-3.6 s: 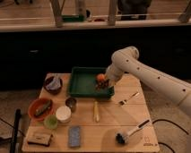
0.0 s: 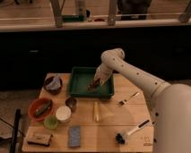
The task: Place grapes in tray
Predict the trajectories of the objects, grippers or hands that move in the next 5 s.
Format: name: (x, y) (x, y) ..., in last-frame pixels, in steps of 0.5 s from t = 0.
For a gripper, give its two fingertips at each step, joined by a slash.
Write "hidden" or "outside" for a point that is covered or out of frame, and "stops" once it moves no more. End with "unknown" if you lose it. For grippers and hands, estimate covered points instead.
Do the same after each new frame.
robot's right gripper: (98, 85)/(97, 84) (98, 85)/(97, 84) (98, 85)/(97, 84) (99, 86)/(95, 83) (103, 88)/(90, 78) (104, 87)/(90, 76) stops

